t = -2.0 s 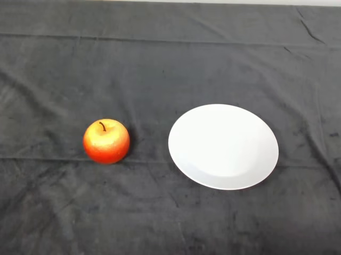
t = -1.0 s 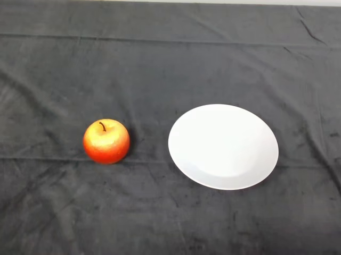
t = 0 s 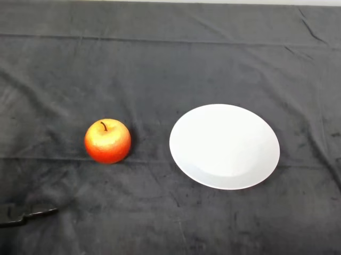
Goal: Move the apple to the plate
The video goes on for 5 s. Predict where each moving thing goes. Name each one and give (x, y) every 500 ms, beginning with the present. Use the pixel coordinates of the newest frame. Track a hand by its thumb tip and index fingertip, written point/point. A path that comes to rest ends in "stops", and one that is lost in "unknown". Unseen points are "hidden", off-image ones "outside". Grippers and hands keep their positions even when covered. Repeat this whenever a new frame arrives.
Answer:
red and yellow apple: (107, 141) (107, 141) (107, 141) (113, 140) (126, 141) (128, 143) (129, 135) (159, 113) (206, 126) (223, 154) (226, 154)
black robot hand: (56, 210)/(0, 120) (92, 191)/(27, 98) (123, 184)/(72, 95) (143, 177)/(98, 91) (149, 158)/(139, 110) (151, 160)/(143, 113) (152, 153)/(143, 106) (181, 136)/(176, 83) (225, 153)/(230, 99) (239, 181)/(249, 130) (243, 187)/(254, 121)

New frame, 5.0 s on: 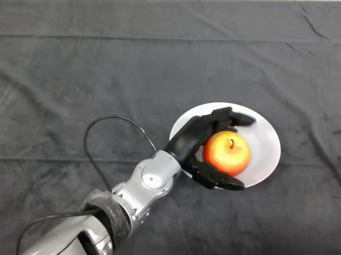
black robot hand: (243, 187)/(254, 121) (233, 197)/(230, 96) (181, 154)/(162, 53) (87, 134)/(28, 26) outside outside outside outside outside outside outside

